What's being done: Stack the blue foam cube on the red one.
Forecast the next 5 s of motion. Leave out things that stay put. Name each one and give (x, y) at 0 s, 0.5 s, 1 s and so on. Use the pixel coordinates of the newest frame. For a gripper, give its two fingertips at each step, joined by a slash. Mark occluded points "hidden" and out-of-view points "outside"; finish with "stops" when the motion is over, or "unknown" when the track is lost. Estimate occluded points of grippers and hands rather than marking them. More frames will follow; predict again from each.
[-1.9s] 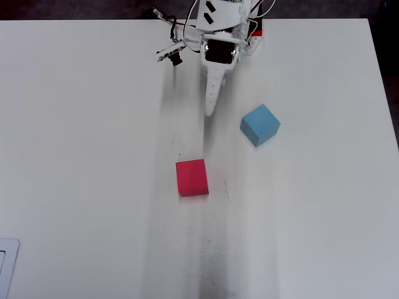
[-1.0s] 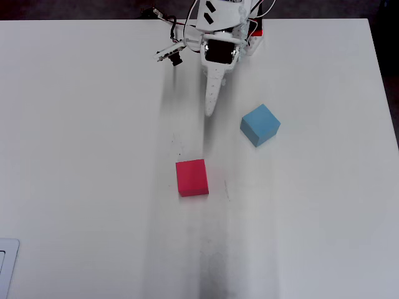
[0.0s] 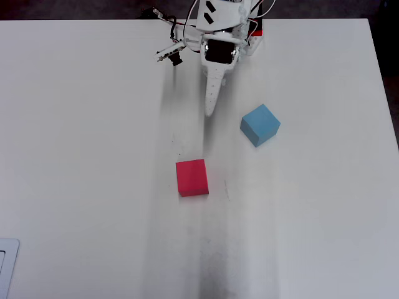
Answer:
blue foam cube: (260, 125) (260, 125) (260, 125) (260, 125) (260, 125) (260, 125) (260, 125) (262, 127) (260, 133) (241, 141) (200, 149)
gripper: (210, 112)/(208, 112) (216, 112)/(215, 113) (229, 83)/(229, 91) (229, 87)/(240, 102) (237, 107)/(251, 125) (244, 115)/(258, 130) (251, 124)/(261, 136) (253, 126)/(259, 132) (255, 129)/(258, 135) (232, 128)/(232, 134) (193, 133)/(189, 140)

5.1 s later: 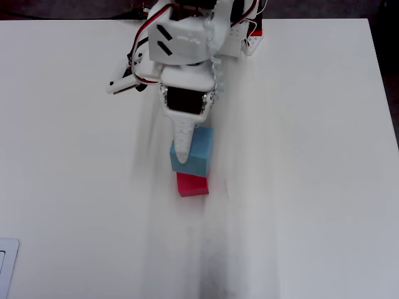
blue foam cube: (192, 151) (193, 162) (188, 170) stops
gripper: (191, 136)/(187, 142) (192, 151)/(188, 158) (186, 160)/(182, 168) (185, 161)/(179, 172) (183, 155)/(175, 170) (194, 124)/(191, 129) (199, 110)/(199, 110) (211, 115)/(211, 115) (217, 113)/(217, 113) stops

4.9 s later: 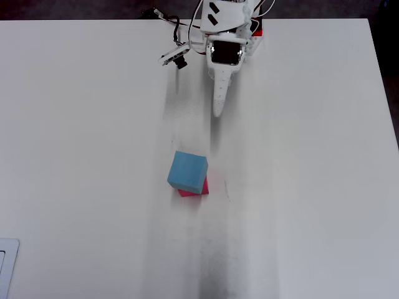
gripper: (217, 112)/(217, 112) (217, 113)/(216, 113) (217, 113)/(216, 113) (217, 113)/(216, 113) (217, 113)/(216, 113) (217, 113)/(216, 113) (217, 113)/(216, 113) (208, 111)/(206, 112) (205, 110)/(203, 111) stops

